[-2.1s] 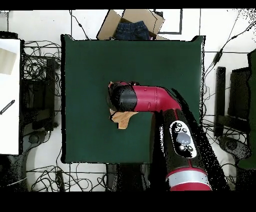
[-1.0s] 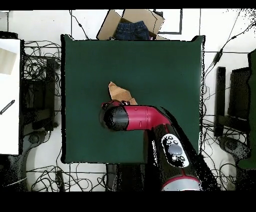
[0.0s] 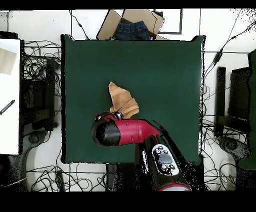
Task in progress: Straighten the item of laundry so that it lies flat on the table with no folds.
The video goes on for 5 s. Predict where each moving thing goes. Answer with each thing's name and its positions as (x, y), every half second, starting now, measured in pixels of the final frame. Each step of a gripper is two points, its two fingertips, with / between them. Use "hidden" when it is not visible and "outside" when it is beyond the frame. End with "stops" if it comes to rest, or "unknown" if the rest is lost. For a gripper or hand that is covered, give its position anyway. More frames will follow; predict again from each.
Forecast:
gripper: (106, 114)/(114, 112) (104, 120)/(112, 118) (99, 120)/(107, 118) (99, 121)/(107, 119) (99, 120)/(107, 118) (102, 121)/(110, 119) (103, 115)/(111, 113) (107, 105)/(115, 103) (111, 105)/(118, 103) (114, 105)/(121, 103) (118, 104)/(126, 103)

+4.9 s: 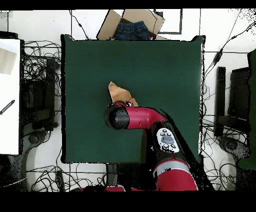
gripper: (118, 104)/(126, 103) (117, 104)/(124, 103) (116, 105)/(123, 104) (117, 99)/(125, 97) (118, 94)/(126, 93) (118, 95)/(126, 94) (119, 99)/(128, 98) (118, 109)/(127, 107) (116, 114)/(125, 113) (114, 114)/(122, 113) (112, 115)/(120, 113)

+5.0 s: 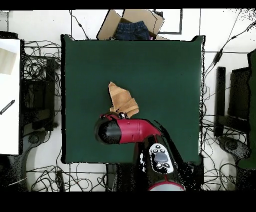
gripper: (112, 115)/(120, 113) (111, 115)/(119, 114) (115, 115)/(115, 115) (115, 114)/(115, 114) (114, 114)/(116, 114) (111, 114)/(119, 113) (111, 115)/(118, 114) (110, 114)/(117, 112) (114, 112)/(117, 111) stops

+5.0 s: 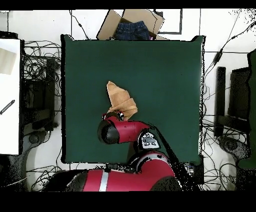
gripper: (115, 111)/(115, 111) (116, 110)/(116, 110) (115, 110)/(116, 110) (115, 110)/(116, 110) (114, 113)/(117, 113) (113, 108)/(121, 106) (114, 106)/(121, 104) (116, 107)/(123, 106) (113, 107)/(121, 106) (111, 108)/(118, 108) (113, 106)/(121, 107)

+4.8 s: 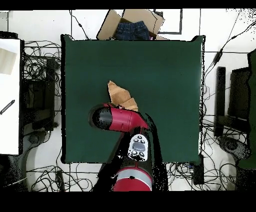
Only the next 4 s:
orange towel: (122, 104) (122, 104) (122, 104) (122, 104) (124, 103) (124, 101) stops
gripper: (112, 107)/(120, 107) (114, 107)/(121, 107) (114, 108)/(122, 109) (118, 107)/(125, 108) (130, 102)/(137, 104) (133, 99)/(140, 101) (128, 97)/(135, 99) (129, 97)/(136, 99) (133, 98)/(135, 98)

